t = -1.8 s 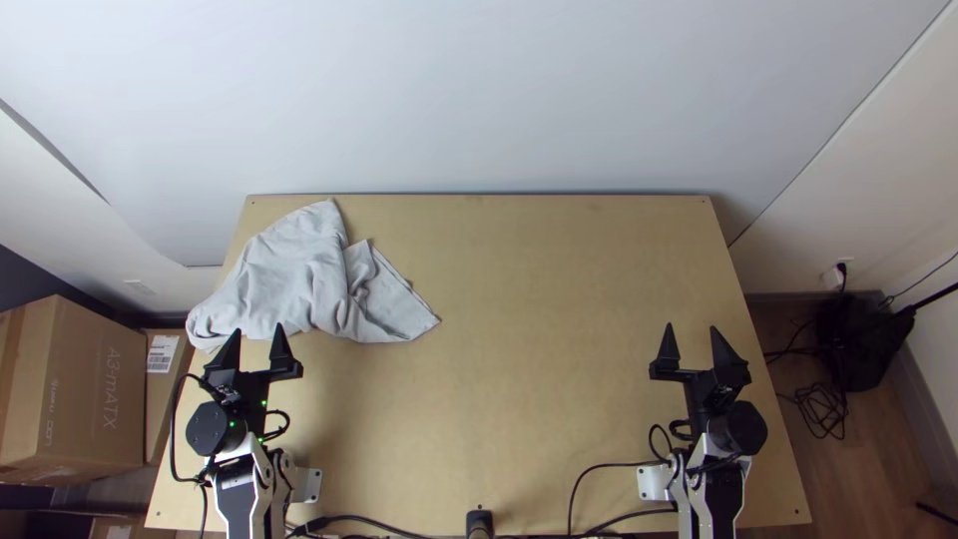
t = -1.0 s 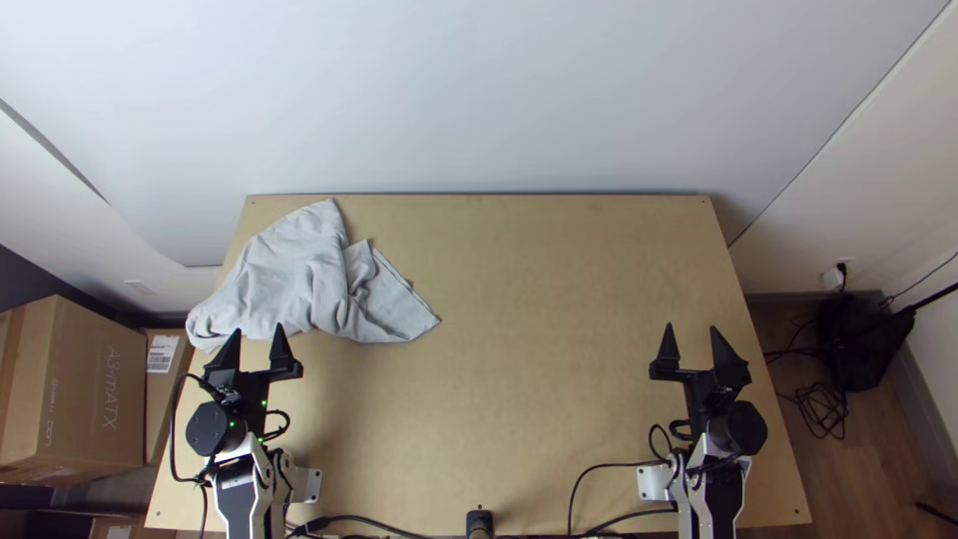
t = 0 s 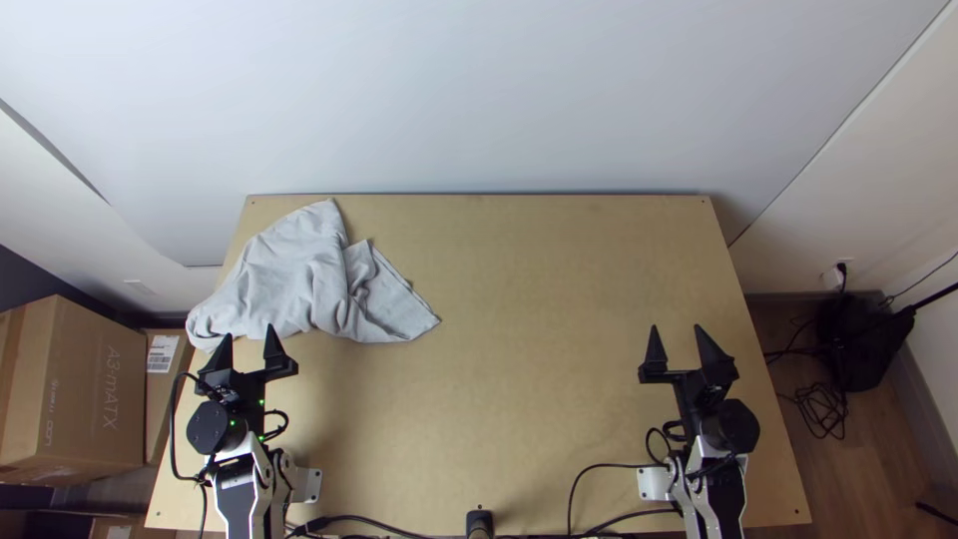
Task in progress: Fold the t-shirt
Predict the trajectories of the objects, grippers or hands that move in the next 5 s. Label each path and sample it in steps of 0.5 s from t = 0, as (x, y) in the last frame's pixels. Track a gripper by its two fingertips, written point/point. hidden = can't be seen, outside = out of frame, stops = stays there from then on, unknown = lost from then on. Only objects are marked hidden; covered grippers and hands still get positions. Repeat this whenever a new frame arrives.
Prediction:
robot's left gripper: (235, 332)/(281, 324) (230, 334)/(276, 324) (226, 337)/(273, 327) (200, 300)/(250, 289) (186, 238)/(235, 225) (208, 215)/(248, 194) (210, 224)/(244, 202) (213, 250)/(247, 230) (226, 260)/(260, 244) (228, 259)/(262, 244) (250, 176)/(295, 169)
robot's right gripper: (651, 324)/(697, 324) (625, 332)/(669, 324) (634, 325)/(680, 315) (632, 275)/(682, 263) (552, 250)/(598, 224) (499, 261)/(541, 239) (460, 290)/(499, 273) (446, 294)/(485, 277) (446, 293)/(484, 276) (453, 267)/(493, 253) (472, 238)/(512, 232)

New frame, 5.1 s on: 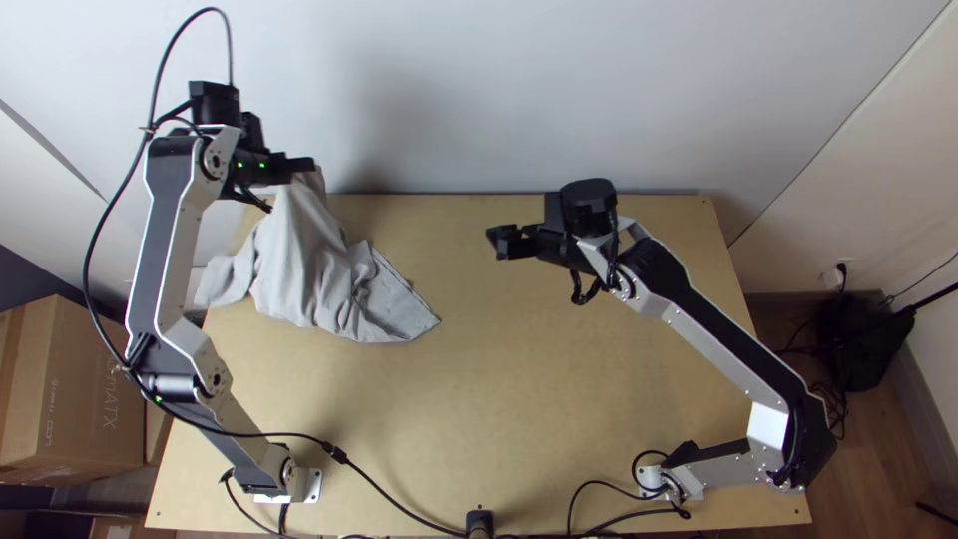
light grey t-shirt: (317, 273) (368, 290) (405, 298) (442, 311) (452, 317) (455, 319) (457, 320) (457, 320) (457, 320) (457, 319) (476, 307)
robot's left gripper: (268, 173)/(315, 169) (387, 243)/(430, 264) (481, 319)/(513, 356) (551, 328)/(585, 359) (584, 299)/(622, 333) (504, 217)/(548, 237) (424, 175)/(471, 186) (384, 169)/(432, 177) (365, 166)/(413, 173) (356, 170)/(403, 176) (358, 205)/(403, 212)
robot's right gripper: (483, 228)/(523, 225) (547, 193)/(585, 200) (631, 207)/(662, 226) (705, 235)/(726, 264) (672, 240)/(691, 268) (565, 235)/(591, 253) (490, 262)/(520, 269) (455, 267)/(487, 269) (451, 273)/(483, 274) (444, 284)/(476, 283) (488, 212)/(523, 218)

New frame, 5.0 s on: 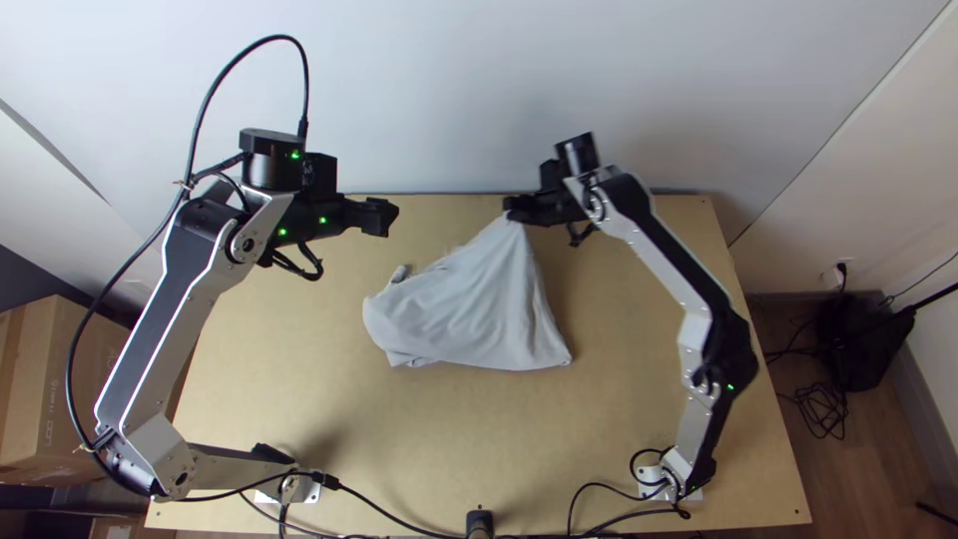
light grey t-shirt: (476, 307) (513, 290) (551, 296) (557, 296) (555, 291) (540, 272) (520, 295) (495, 328) stops
robot's left gripper: (358, 205)/(403, 212) (370, 235)/(412, 244) (406, 256)/(443, 267) (415, 285)/(449, 296) (416, 277)/(450, 285) (347, 187)/(389, 187) (365, 310)/(403, 320) (381, 389)/(404, 421) (383, 298)/(414, 303) (381, 283)/(413, 279) (388, 286)/(420, 282)
robot's right gripper: (488, 212)/(523, 218) (589, 185)/(624, 199) (666, 206)/(699, 230) (675, 214)/(708, 239) (679, 216)/(712, 241) (685, 176)/(721, 199) (647, 233)/(683, 251) stops

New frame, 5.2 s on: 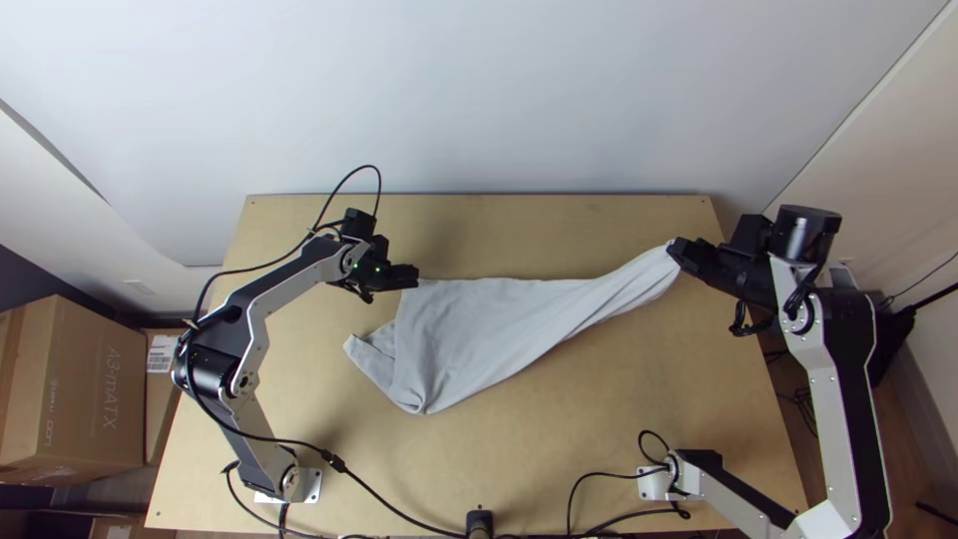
light grey t-shirt: (493, 328) (494, 326) (493, 313) (490, 266) (483, 206) (486, 203) (493, 327) (480, 378) (480, 371) (480, 347) (480, 327)
robot's left gripper: (395, 288)/(427, 285) (401, 283)/(432, 281) (379, 263)/(412, 257) (307, 193)/(346, 183) (206, 118)/(260, 105) (32, 120)/(102, 105) outside (238, 248)/(238, 248) (297, 248)/(333, 239) (318, 221)/(350, 211) (330, 203)/(359, 192)
robot's right gripper: (651, 235)/(686, 255) (655, 236)/(690, 255) (656, 234)/(693, 253) (653, 184)/(696, 193) (673, 94)/(724, 97) (811, 94)/(892, 79) (941, 241)/outside (646, 246)/(689, 241) (608, 247)/(642, 251) (593, 219)/(624, 226) (588, 198)/(618, 206)

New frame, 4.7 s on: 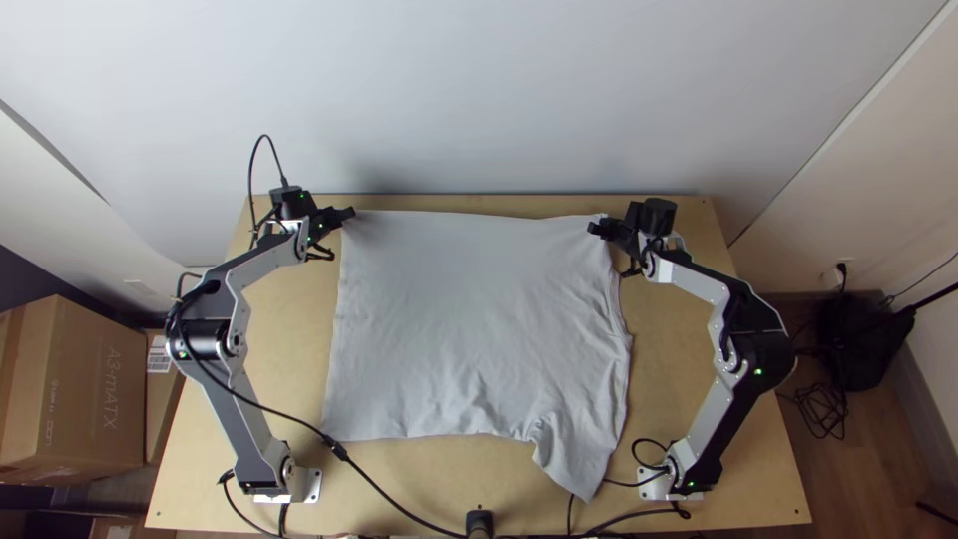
light grey t-shirt: (481, 332) (479, 323) (478, 313) stops
robot's left gripper: (339, 208)/(339, 208) (324, 192)/(354, 181) (301, 183)/(331, 165) (273, 220)/(309, 203) (268, 239)/(306, 224) (267, 240)/(304, 225) (274, 254)/(314, 247) (279, 320)/(317, 333) (298, 378)/(326, 404) (316, 396)/(342, 422) (323, 397)/(349, 421)
robot's right gripper: (589, 213)/(620, 220) (595, 187)/(626, 196) (635, 174)/(666, 193) (659, 288)/(691, 314) (621, 377)/(656, 398) (607, 382)/(642, 400) (599, 383)/(637, 394) stops

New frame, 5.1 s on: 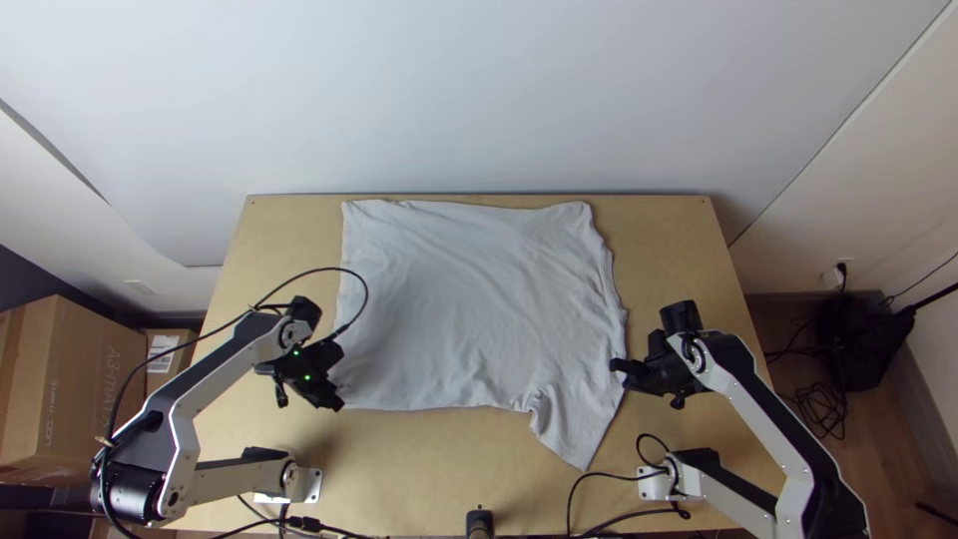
light grey t-shirt: (477, 311) (482, 302) (476, 270) (468, 212) (456, 144) (453, 162) (480, 335) (470, 410) (474, 389) (471, 345) (469, 321)
robot's left gripper: (320, 396)/(346, 417) (309, 371)/(338, 388) (287, 277)/(327, 283) (231, 174)/(281, 174) (164, 72)/(227, 67) outside/(16, 63) outside (270, 278)/(315, 278) (305, 268)/(342, 264) (307, 229)/(341, 224) (316, 212)/(348, 204)
robot's right gripper: (605, 378)/(642, 390) (617, 363)/(657, 373) (623, 284)/(664, 290) (644, 162)/(690, 167) (679, 35)/(732, 44) outside/(941, 11) (910, 109)/outside (612, 253)/(652, 252) (597, 234)/(632, 241) (586, 203)/(618, 211) (579, 185)/(610, 194)

